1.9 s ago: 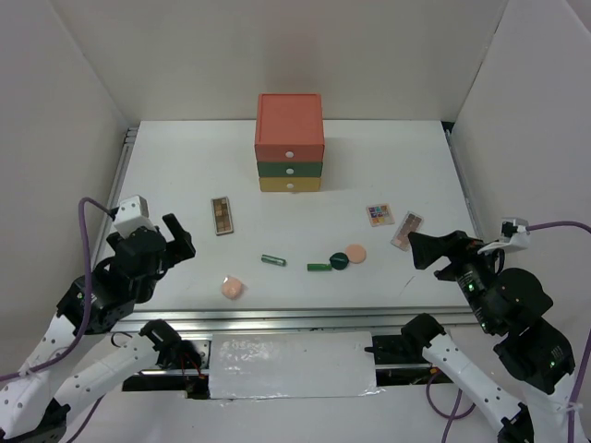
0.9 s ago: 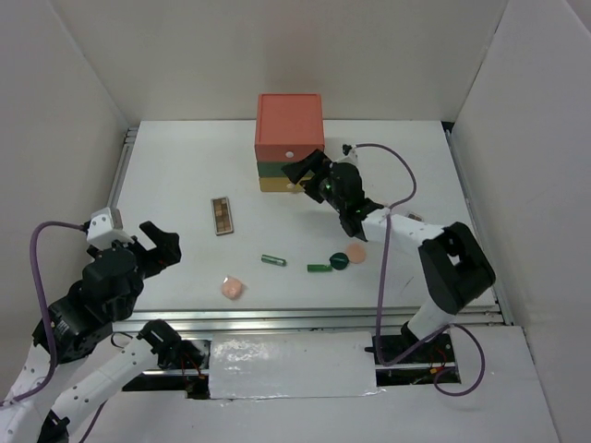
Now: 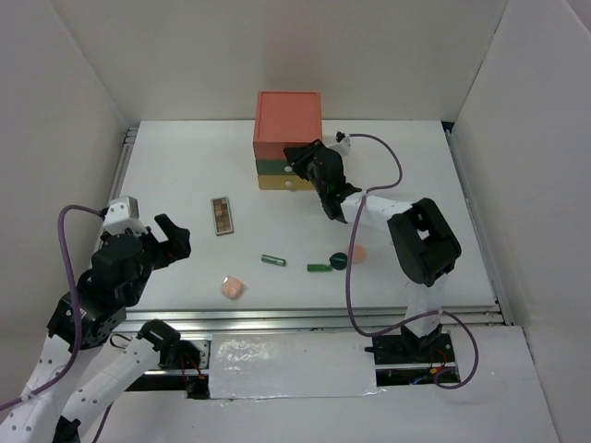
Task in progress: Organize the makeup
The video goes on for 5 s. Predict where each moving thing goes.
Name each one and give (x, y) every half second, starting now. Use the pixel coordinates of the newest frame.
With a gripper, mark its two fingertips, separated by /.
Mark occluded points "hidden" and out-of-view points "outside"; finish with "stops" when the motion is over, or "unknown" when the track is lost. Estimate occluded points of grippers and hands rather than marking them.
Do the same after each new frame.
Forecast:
red drawer: (288, 148) (292, 155) (294, 164) stops
green tube with silver end: (273, 260) (273, 260) (273, 260) (273, 260) (273, 260) hidden hidden (271, 151) hidden (290, 169) (290, 169)
robot's left gripper: (153, 238)/(188, 228) (154, 238)/(189, 228) (154, 238)/(188, 228) (154, 238)/(188, 228) (154, 239)/(188, 228) (154, 239)/(188, 228) (153, 239)/(187, 229) (153, 240)/(187, 229) (154, 240)/(188, 230) (157, 239)/(191, 230) (261, 254)/(291, 265)
robot's right gripper: (289, 149)/(292, 152) (293, 157)/(297, 160) (295, 172)/(299, 175) (291, 173)/(305, 184) (243, 236)/(266, 225) (264, 264)/(282, 250) (271, 263)/(276, 260) (271, 150)/(278, 149) (283, 144)/(290, 144) (280, 145)/(301, 146) (336, 151)/(369, 154)

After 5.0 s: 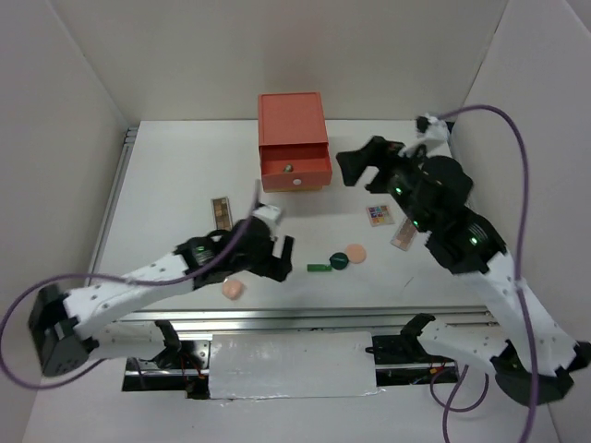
red drawer: (295, 167) (295, 167) (295, 167) (295, 167) (295, 167) (295, 167) (295, 167) (295, 167) (295, 161) (294, 154) (292, 150)
green lip balm tube: (319, 268) hidden hidden hidden hidden hidden hidden (275, 167) (287, 159) hidden hidden
robot's left gripper: (261, 254)/(291, 265) (308, 257)/(330, 278) (315, 261)/(330, 277) (299, 272)/(305, 277) (295, 192)/(303, 198) (287, 143)/(294, 148) (278, 140)/(305, 161) (180, 178)/(220, 173) (149, 240)/(187, 234) (152, 240)/(190, 235) (155, 239)/(192, 234)
robot's right gripper: (336, 152)/(370, 155) (363, 194)/(392, 191) (364, 205)/(391, 199) (366, 208)/(393, 200) (363, 207)/(389, 199) (349, 214)/(375, 205) (333, 208)/(356, 203) (302, 197)/(302, 197) (292, 172)/(292, 172) (285, 162)/(285, 162) (279, 155)/(279, 155)

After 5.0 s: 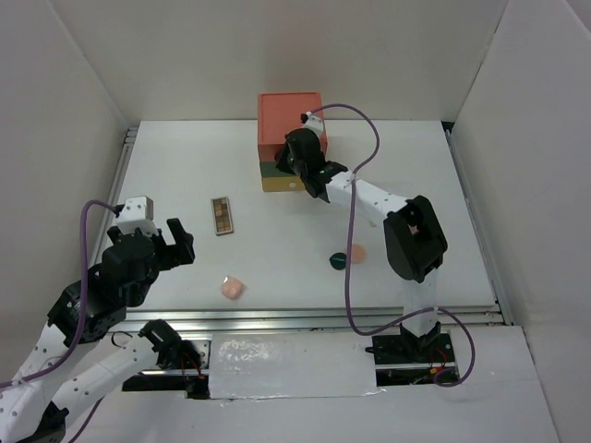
green drawer: (292, 169) (291, 168) (291, 168) (291, 168) (293, 172) (294, 179) stops
dark green round puff: (339, 261) (339, 261) (339, 261) (339, 261) (339, 261) (339, 261) (339, 261) (339, 261) (339, 261) (336, 261) (326, 262)
robot's right gripper: (279, 155)/(279, 155) (283, 175)/(290, 177) (290, 173)/(303, 180) (288, 166)/(297, 171) (289, 168)/(294, 171) (292, 187)/(297, 190) (288, 195)/(301, 201) (298, 205)/(320, 212) (321, 243)/(350, 250) (331, 256)/(343, 258) (313, 244)/(322, 245)

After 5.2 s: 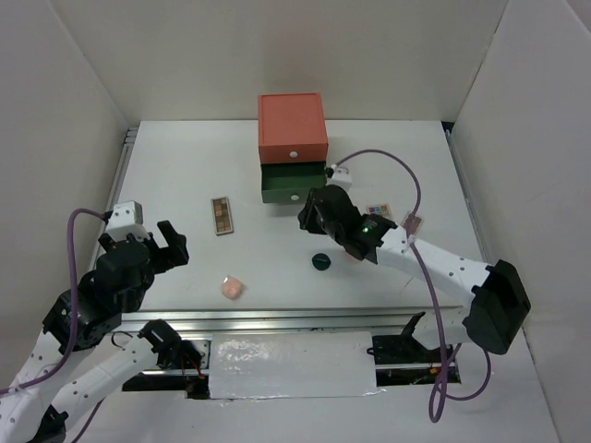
dark green round puff: (321, 262) (320, 262) (320, 262) (317, 262) (289, 166) (294, 164) (288, 184) stops
peach round puff: (356, 253) hidden hidden hidden (356, 253) (356, 253) (356, 253) (355, 253) (352, 251) (336, 225) (307, 181)
robot's right gripper: (300, 214)/(309, 216) (309, 228)/(327, 230) (316, 258)/(334, 260) (322, 259)/(322, 259) (293, 159)/(293, 159) (297, 156)/(305, 157) (311, 177)/(337, 182) (346, 244)/(370, 251) (350, 248)/(358, 250) (336, 227)/(336, 227) (304, 170)/(305, 170)

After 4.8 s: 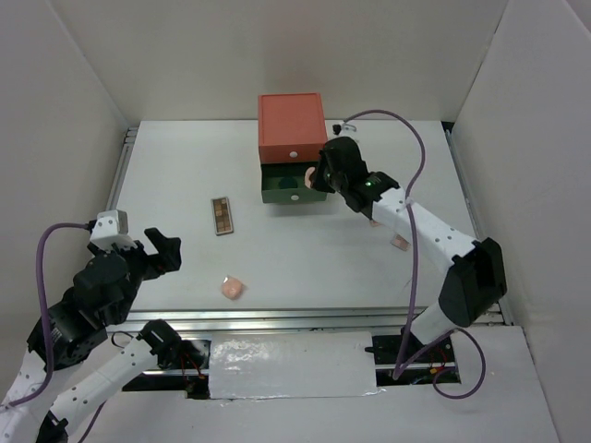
peach round puff: (311, 177) (300, 186) hidden hidden hidden hidden hidden hidden (303, 192) hidden hidden
pink wrapped makeup sponge: (232, 288) (232, 288) (232, 288) hidden hidden (227, 281) hidden hidden (275, 190) (275, 190) (271, 180)
robot's left gripper: (143, 243)/(180, 236) (143, 243)/(179, 236) (134, 248)/(170, 236) (127, 251)/(162, 237) (129, 251)/(164, 237) (130, 250)/(165, 237) stops
robot's right gripper: (312, 176)/(312, 176) (288, 172)/(310, 173) (221, 282)/(242, 269) (223, 300)/(242, 287) (215, 283)/(237, 272) (229, 272)/(229, 272) (256, 201)/(256, 201) (298, 164)/(298, 164) (300, 184)/(309, 184) (308, 204)/(308, 204) (297, 194)/(297, 194)

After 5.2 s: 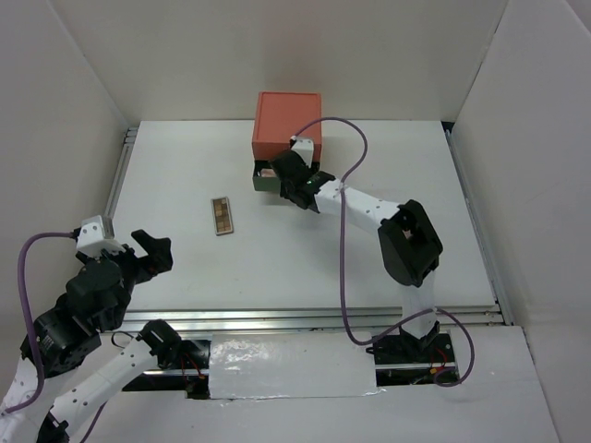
green drawer: (286, 176) (289, 169) (292, 166) stops
robot's right gripper: (293, 186)/(293, 186) (301, 174)/(301, 174) (302, 167)/(302, 167) (301, 168)/(301, 168) (304, 180)/(311, 180) (287, 184)/(305, 190) (290, 195)/(299, 208) (295, 187)/(296, 198) (297, 173)/(297, 183) (295, 175)/(295, 183) (294, 175)/(294, 179)

